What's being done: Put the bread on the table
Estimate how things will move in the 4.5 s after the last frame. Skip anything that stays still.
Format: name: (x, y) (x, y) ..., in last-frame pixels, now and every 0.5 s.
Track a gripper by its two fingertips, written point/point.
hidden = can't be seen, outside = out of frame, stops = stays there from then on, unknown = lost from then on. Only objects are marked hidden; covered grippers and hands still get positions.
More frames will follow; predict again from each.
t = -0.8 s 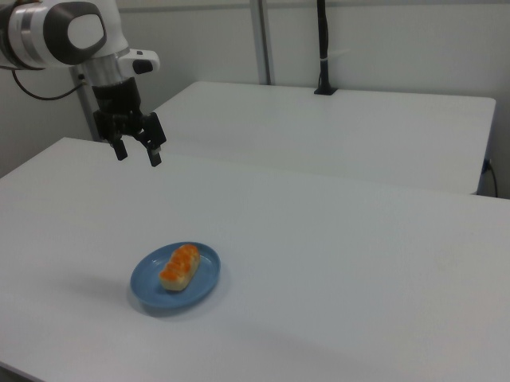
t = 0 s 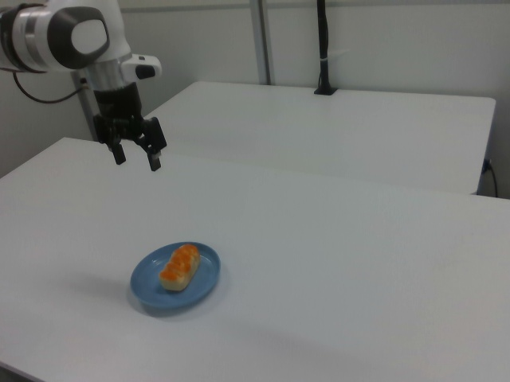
orange-topped bread loaf: (180, 267) (180, 267) (187, 256) (198, 238) (210, 220) (216, 214) (218, 219) stops
gripper: (156, 169)/(124, 164) (187, 244)/(155, 239) (197, 266)/(167, 263) (189, 271)/(175, 269) (212, 213)/(198, 212) (226, 223)/(212, 221) (232, 203)/(203, 201) (209, 158)/(177, 157) (182, 149)/(150, 147) (177, 153)/(144, 150)

